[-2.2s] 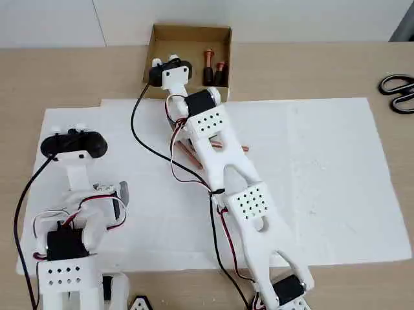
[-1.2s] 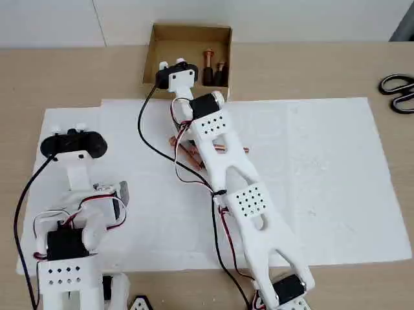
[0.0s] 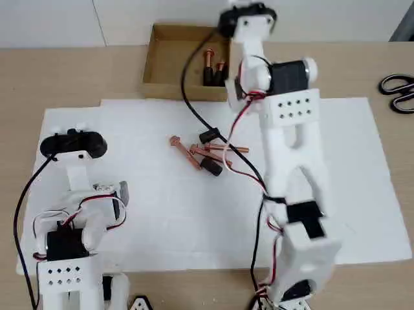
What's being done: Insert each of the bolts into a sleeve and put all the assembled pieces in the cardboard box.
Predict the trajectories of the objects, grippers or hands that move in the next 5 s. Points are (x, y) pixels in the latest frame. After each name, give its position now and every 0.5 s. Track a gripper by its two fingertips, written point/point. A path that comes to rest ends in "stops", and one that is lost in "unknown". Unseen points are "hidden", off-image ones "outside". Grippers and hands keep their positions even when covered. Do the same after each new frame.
left gripper: (99, 187)/(124, 183) (99, 187)/(124, 183) (99, 187)/(124, 183) (99, 187)/(124, 183) (99, 187)/(124, 183) (99, 187)/(124, 183) (110, 178)/(136, 175) (133, 163)/(158, 158) (161, 155)/(182, 146) (173, 155)/(192, 143) (174, 154)/(189, 144)
right gripper: (239, 107)/(252, 103) (263, 131)/(269, 122) (268, 150)/(270, 139) (263, 157)/(265, 146) stops

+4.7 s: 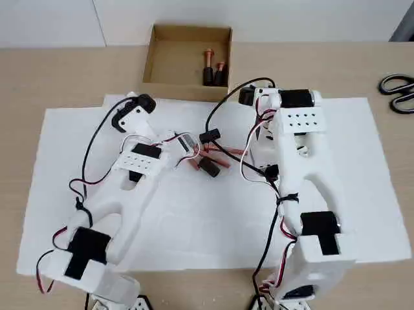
copper bolt: (184, 152) (183, 155) (182, 156) (182, 157) (177, 160) (146, 169) (140, 184) (140, 184) (140, 184) (138, 167) (134, 142)
left gripper: (175, 156)/(192, 143) (174, 153)/(187, 144) (173, 152)/(184, 145) (174, 152)/(182, 146) (171, 152)/(179, 149) (144, 160)/(153, 161) (138, 173)/(147, 175) (138, 174)/(147, 176) (138, 173)/(147, 175) (136, 155)/(145, 157) (130, 129)/(140, 131)
right gripper: (261, 158)/(263, 146) (261, 158)/(263, 146) (261, 158)/(263, 146) (261, 158)/(263, 146) (261, 158)/(263, 146) (261, 158)/(263, 146) (261, 158)/(263, 146) (261, 158)/(263, 146) (261, 158)/(263, 146) (262, 154)/(266, 142) (277, 159)/(288, 150)

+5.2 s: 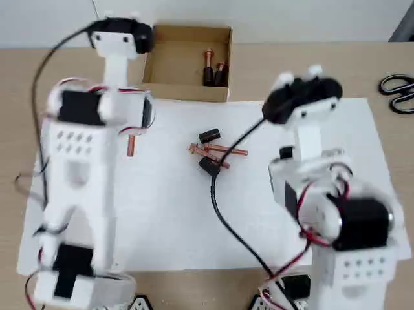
copper bolt: (132, 132) (121, 152) (128, 138) (162, 134) (192, 137) (199, 140) (201, 143) (205, 148) (206, 153) (206, 161) (206, 167)
black sleeve: (289, 154) (283, 183) (254, 174) (227, 175) (214, 179) (213, 181) (213, 181) (213, 181) (213, 181) hidden hidden
left gripper: (128, 119)/(138, 120) (116, 132)/(127, 132) (121, 129)/(134, 129) (155, 131)/(168, 132) (186, 135)/(199, 137) (192, 137)/(206, 140) (195, 140)/(208, 143) (199, 146)/(212, 149) (200, 152)/(213, 156) (201, 161)/(213, 164) (200, 167)/(213, 170)
right gripper: (283, 161)/(296, 153) (275, 183)/(291, 176) (245, 174)/(261, 168) (219, 176)/(235, 169) (206, 181)/(221, 174) (205, 184)/(220, 176) stops

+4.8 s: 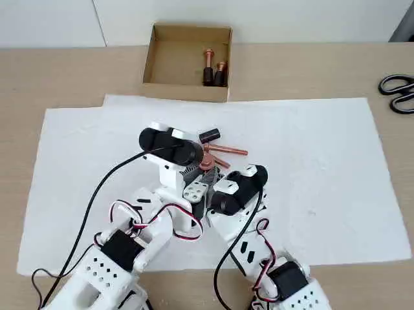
copper bolt: (206, 165) (206, 169) (207, 172) (210, 175) (221, 166) (239, 147) hidden hidden hidden hidden hidden
black sleeve: hidden hidden hidden (212, 183) (221, 173) (239, 155) hidden hidden hidden hidden hidden
left gripper: (201, 165)/(213, 169) (200, 168)/(212, 172) (183, 163)/(200, 169) (160, 156)/(183, 164) (137, 160)/(160, 167) (112, 174)/(131, 176) (112, 179)/(130, 181) (113, 184)/(132, 186) stops
right gripper: (204, 184)/(219, 176) (203, 184)/(218, 176) (203, 183)/(218, 176) (203, 183)/(219, 176) (212, 172)/(229, 166) (230, 154)/(246, 148) (211, 110)/(225, 106) (191, 65)/(202, 61) (185, 63)/(196, 59) (184, 70)/(197, 65) (183, 59)/(199, 53)

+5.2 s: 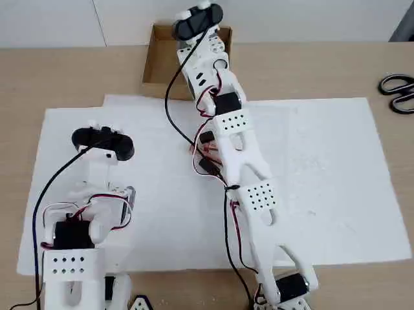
left gripper: (114, 185)/(132, 187) (114, 185)/(132, 187) (111, 185)/(129, 186) (105, 185)/(125, 185) stops
right gripper: (182, 54)/(200, 48) (195, 44)/(213, 39) (199, 63)/(218, 57) (198, 101)/(216, 94) (197, 135)/(213, 125) (199, 159)/(211, 146) (205, 170)/(215, 157) (206, 170)/(214, 159) (206, 169)/(213, 159) (206, 161)/(213, 150) (226, 145)/(232, 134)

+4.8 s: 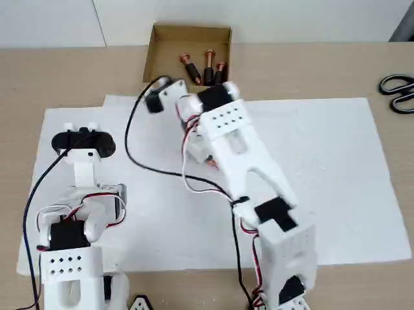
left gripper: (103, 186)/(123, 185) (103, 186)/(123, 185) (103, 186)/(123, 185) (103, 186)/(123, 185) (103, 186)/(123, 185) (103, 186)/(123, 185) (103, 186)/(123, 185) (103, 186)/(123, 185) (103, 186)/(123, 185) (122, 175)/(142, 174) (169, 163)/(189, 161)
right gripper: (206, 147)/(212, 137) (257, 142)/(261, 130) (262, 161)/(267, 150) (254, 164)/(259, 153) (253, 164)/(259, 153) (249, 163)/(256, 152) (247, 163)/(253, 152) (249, 162)/(255, 151) (249, 154)/(255, 143) (259, 127)/(265, 116) (294, 125)/(301, 114)

